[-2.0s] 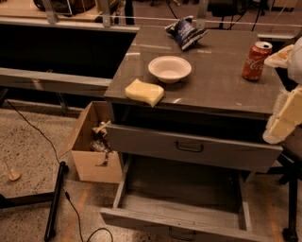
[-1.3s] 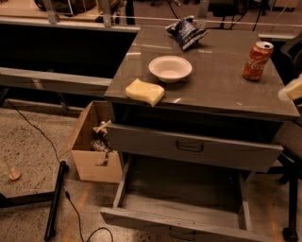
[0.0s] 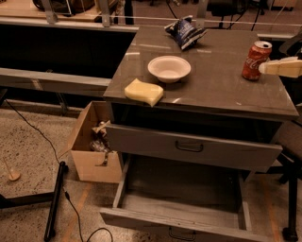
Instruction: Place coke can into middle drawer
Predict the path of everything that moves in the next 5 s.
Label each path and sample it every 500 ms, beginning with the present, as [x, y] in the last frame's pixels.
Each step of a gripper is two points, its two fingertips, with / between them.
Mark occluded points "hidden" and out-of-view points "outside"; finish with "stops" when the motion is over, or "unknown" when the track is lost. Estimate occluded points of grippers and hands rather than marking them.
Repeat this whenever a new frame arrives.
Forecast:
red coke can: [257, 61] [257, 61] [257, 61] [257, 61] [257, 61] [255, 61] [252, 61] [266, 64] [280, 67] [288, 74] [283, 86]
robot gripper: [260, 69]/[297, 56] [256, 71]/[295, 56] [249, 74]/[293, 57] [242, 73]/[285, 57] [236, 70]/[273, 54] [235, 67]/[264, 53] [240, 63]/[258, 56] [255, 66]/[272, 59] [270, 69]/[287, 62] [278, 75]/[295, 68] [273, 88]/[291, 80]

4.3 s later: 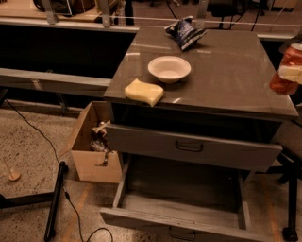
red coke can: [289, 69] [284, 82] [280, 94] [272, 108] [258, 125] [243, 141] [228, 150] [210, 157] [202, 167] [196, 175] [190, 179]
robot gripper: [279, 71]/[296, 64] [274, 84]/[292, 76] [269, 96]/[289, 87] [261, 110]/[281, 101] [247, 127]/[267, 117] [233, 144]/[252, 133] [217, 153]/[235, 143] [202, 162]/[218, 150] [195, 174]/[208, 158] [190, 182]/[201, 165] [183, 186]/[193, 169]

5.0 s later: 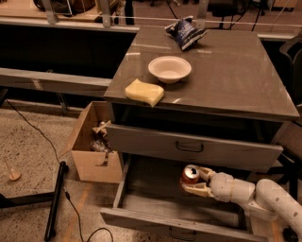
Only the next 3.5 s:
red coke can: [190, 179] [186, 185] [183, 190] [181, 188] [181, 190] [180, 194] stops
robot gripper: [183, 186]/[193, 169] [180, 193]/[190, 176] [176, 197]/[186, 180] [175, 195]/[184, 178] [173, 200]/[185, 175] [174, 203]/[187, 174] [181, 193]/[193, 176] [209, 188]/[214, 181]

